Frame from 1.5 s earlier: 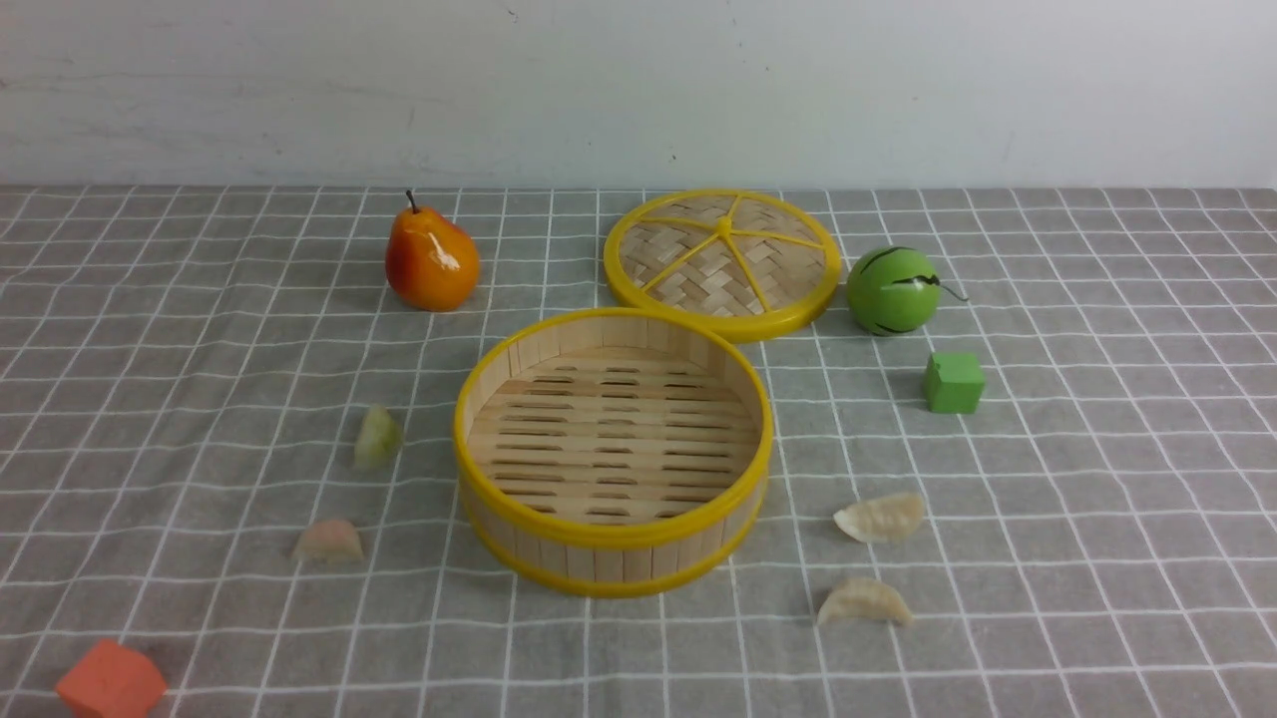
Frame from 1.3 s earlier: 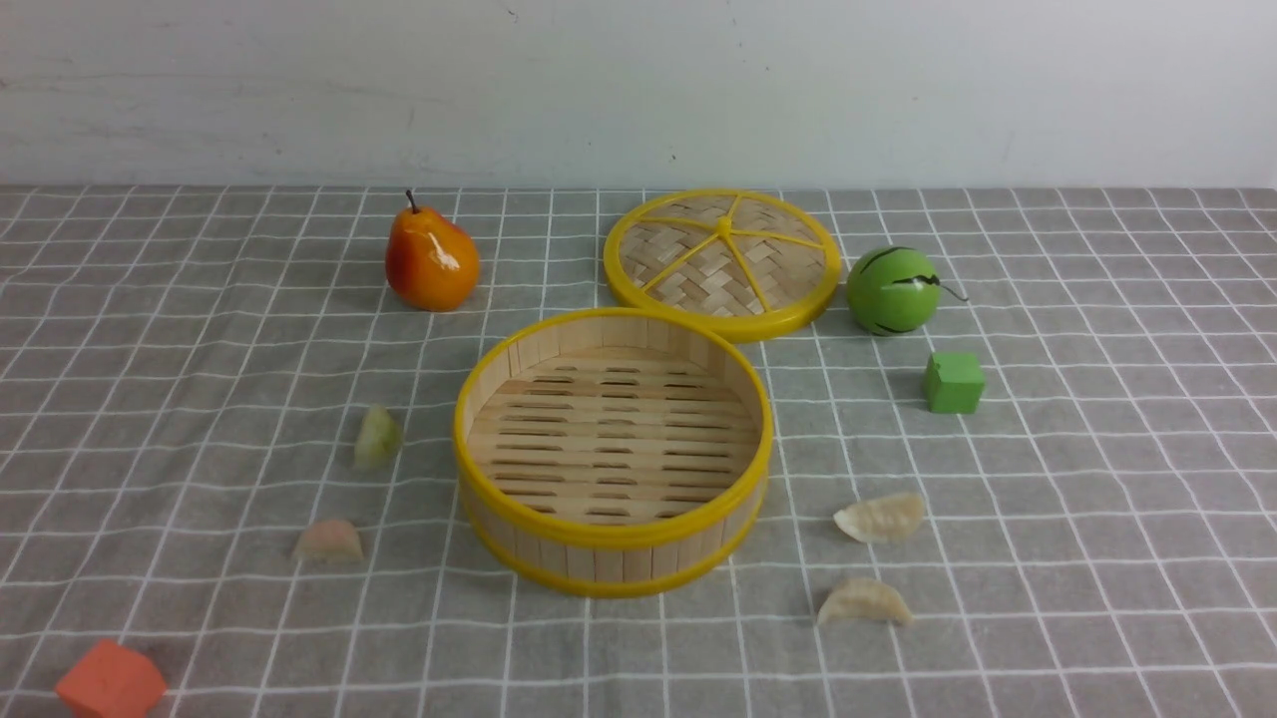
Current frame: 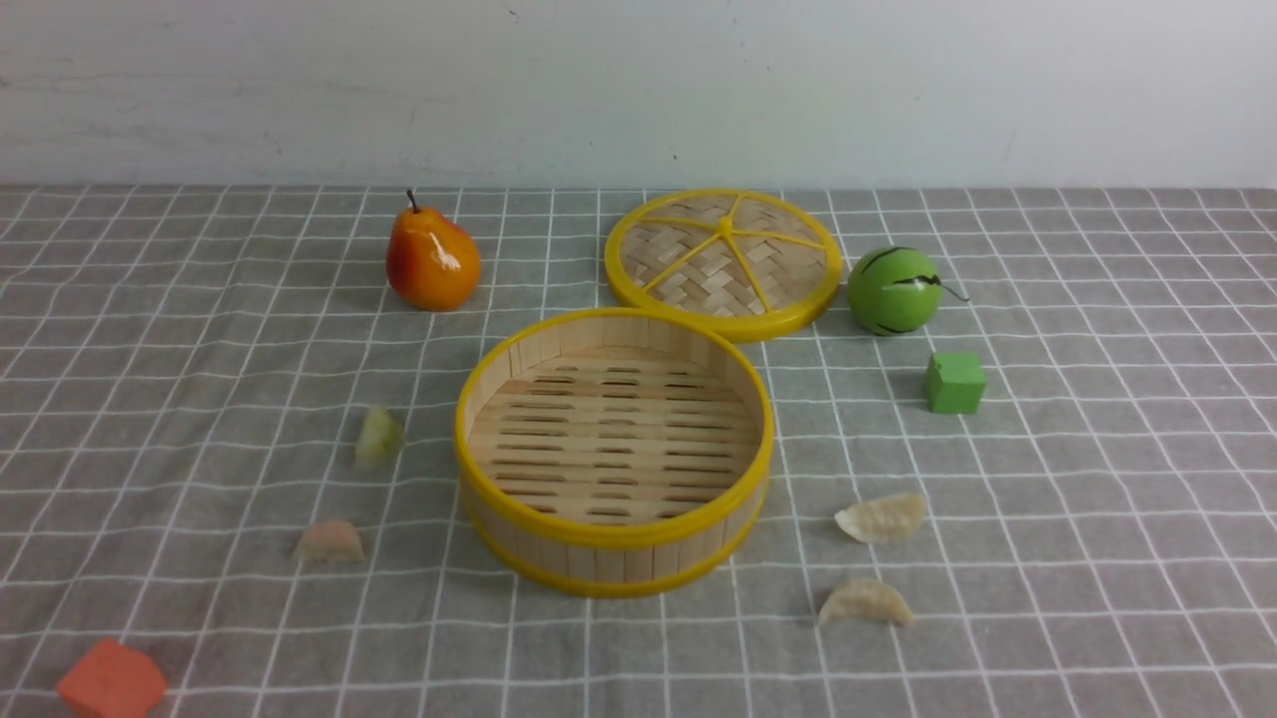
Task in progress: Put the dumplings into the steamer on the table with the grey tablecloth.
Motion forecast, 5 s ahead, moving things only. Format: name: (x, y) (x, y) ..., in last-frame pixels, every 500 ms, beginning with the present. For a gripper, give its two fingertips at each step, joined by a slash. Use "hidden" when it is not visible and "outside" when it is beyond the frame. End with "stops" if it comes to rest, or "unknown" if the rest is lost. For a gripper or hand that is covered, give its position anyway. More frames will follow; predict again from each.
green dumpling: (377, 437) (377, 437) (377, 437) (377, 437) (385, 361) (557, 415) stops
pink dumpling: (329, 541) (329, 541) (329, 541) (329, 541) (329, 541) (329, 541) (329, 541) (329, 541) (329, 541) (332, 535) (309, 522)
robot's left gripper: outside (98, 361)/(98, 361) (303, 399)/(315, 396) (355, 414)/(404, 417) (378, 358)/(412, 356) (551, 407)/(585, 404) (475, 349)/(544, 350) (319, 496)/(379, 507) (307, 497)/(364, 492) (310, 548)/(366, 529) (308, 522)/(355, 509)
robot's right gripper: outside outside (1156, 620)/(1156, 619) (1104, 634)/(1105, 634) (1084, 635)/(1085, 634) (1061, 638)/(1062, 637) (1045, 633)/(1047, 632) (1024, 648)/(1028, 647) (947, 674)/(953, 672) (932, 676)/(938, 674) (932, 674)/(937, 672)

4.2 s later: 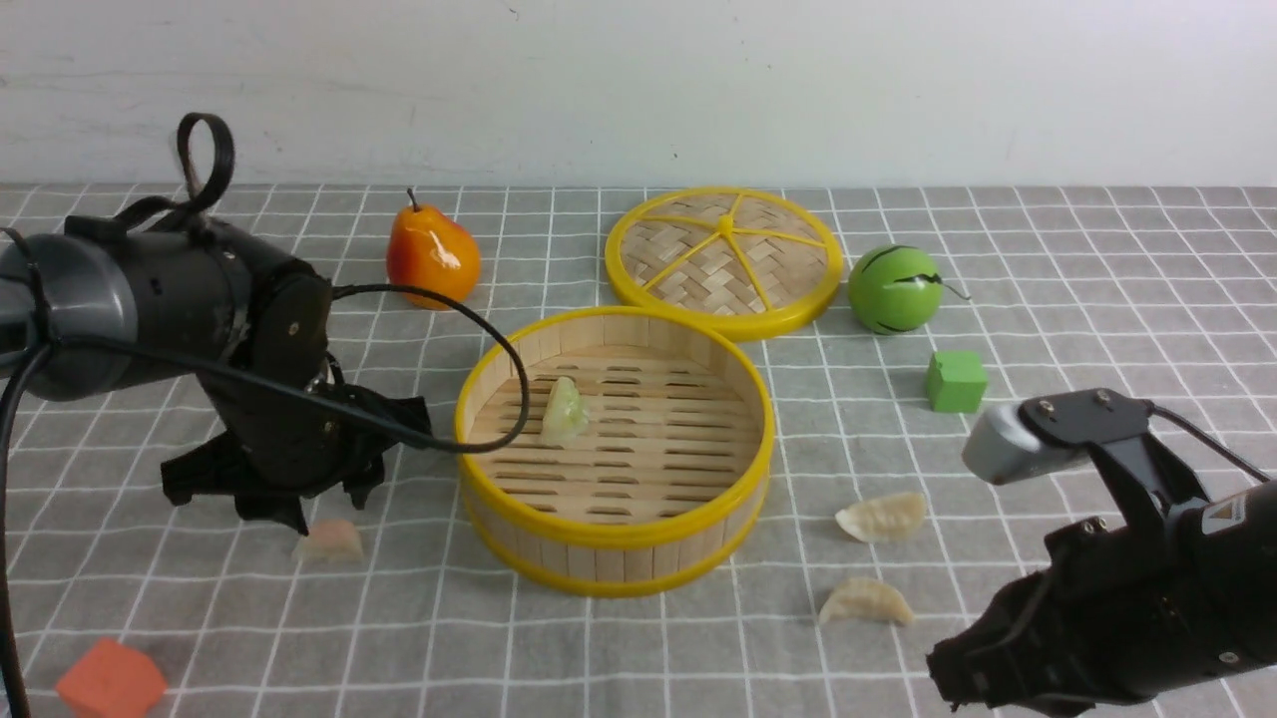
pink dumpling: (329, 541) (333, 531) (293, 516) (277, 511) (281, 515) hidden (541, 479) stops
robot's left gripper: (303, 509)/(358, 495) (316, 543)/(366, 527) (316, 467)/(316, 467) (243, 451)/(285, 451) (275, 516)/(307, 517) (425, 421)/(455, 417) (536, 483)/(563, 486) (532, 458)/(590, 464) (527, 321)/(574, 322) (38, 160)/(50, 160) outside
robot's right gripper: (936, 678)/(941, 676) (932, 676)/(937, 674) (931, 673)/(937, 670) (928, 667)/(937, 664) (920, 665)/(931, 660) (918, 661)/(931, 656) (917, 653)/(930, 645) (915, 639)/(931, 630) (897, 613)/(931, 598) (873, 521)/(936, 505) (871, 515)/(938, 515)

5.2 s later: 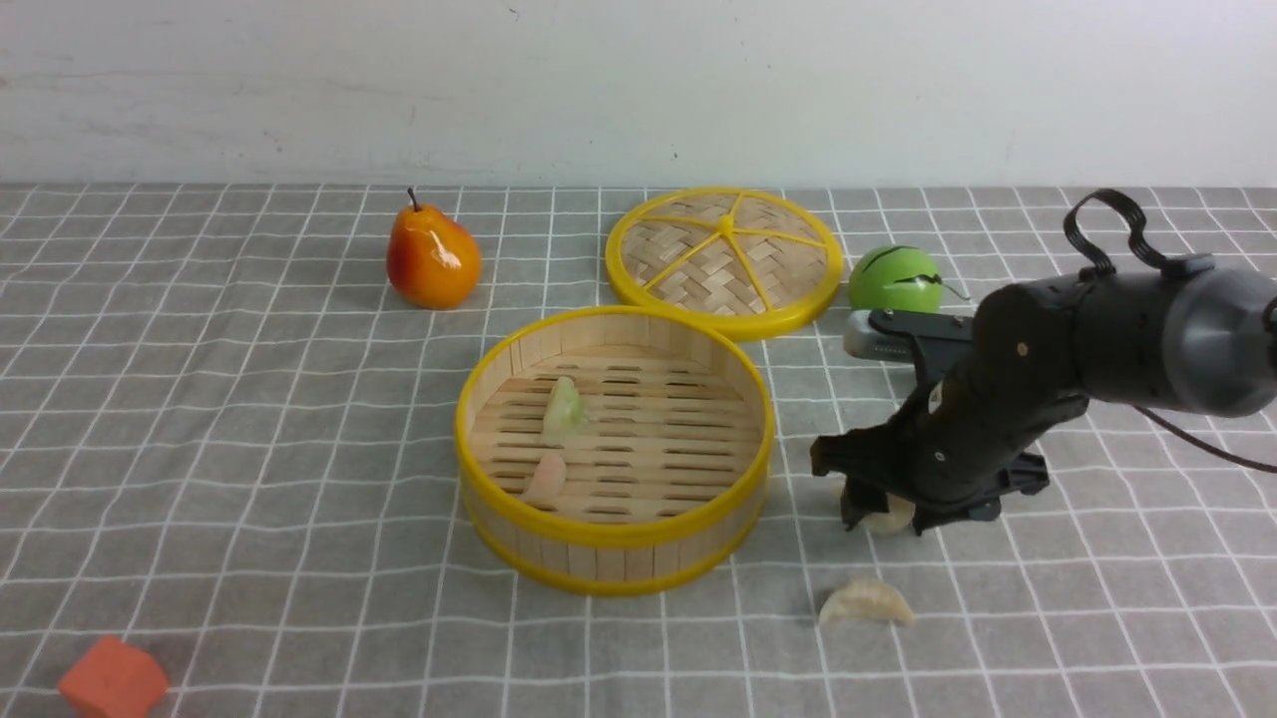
white dumpling: (884, 513) (871, 513) (842, 388) (697, 383) hidden (678, 411) stops
white dumpling: (864, 600) (864, 600) (864, 600) (864, 600) (864, 600) (864, 600) (853, 597) (871, 633) (827, 580) (720, 435) (645, 487)
robot's right gripper: (843, 517)/(908, 522) (853, 523)/(885, 518) (845, 386)/(875, 381) (669, 365)/(697, 359) (643, 405)/(709, 390) (902, 535)/(958, 477) (825, 591)/(855, 559) (843, 646)/(880, 620) (828, 639)/(853, 625) (691, 420)/(715, 407) (618, 482)/(661, 460)

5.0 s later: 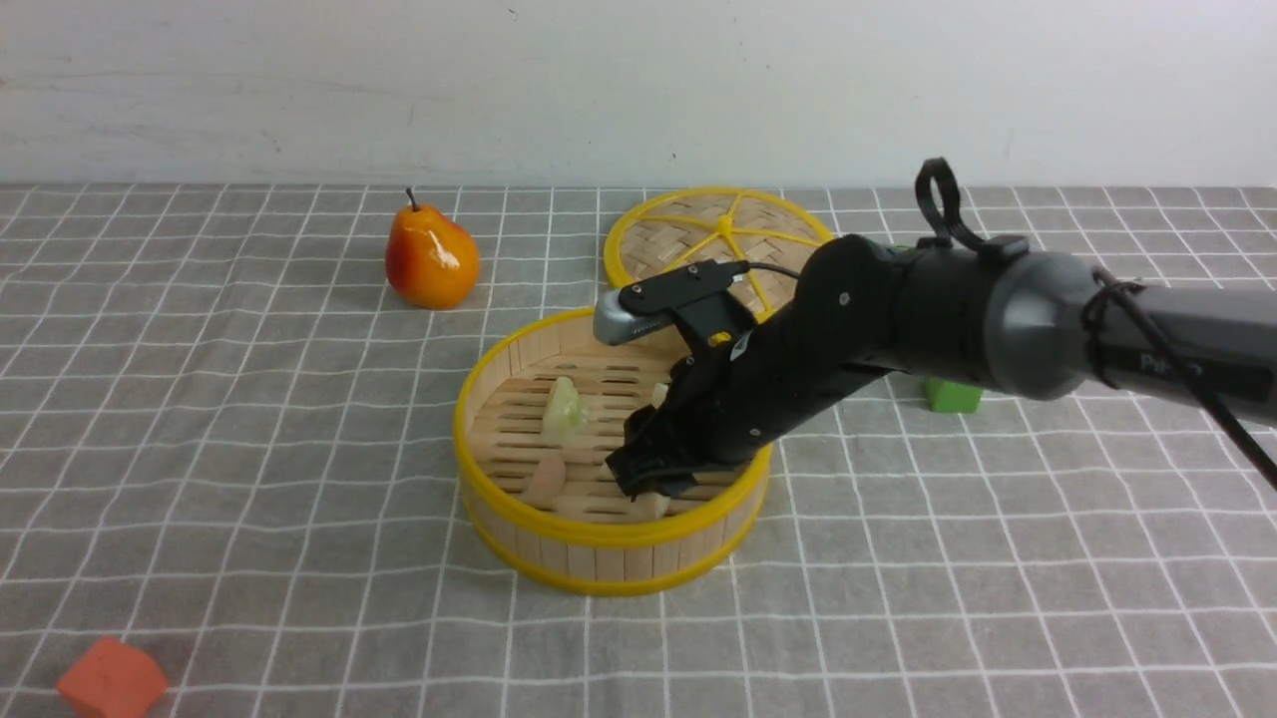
robot's right gripper: (618, 482)/(661, 460) (769, 220)/(800, 195) (1233, 107)/(1234, 107) (1145, 501)/(1146, 501) outside outside outside stops

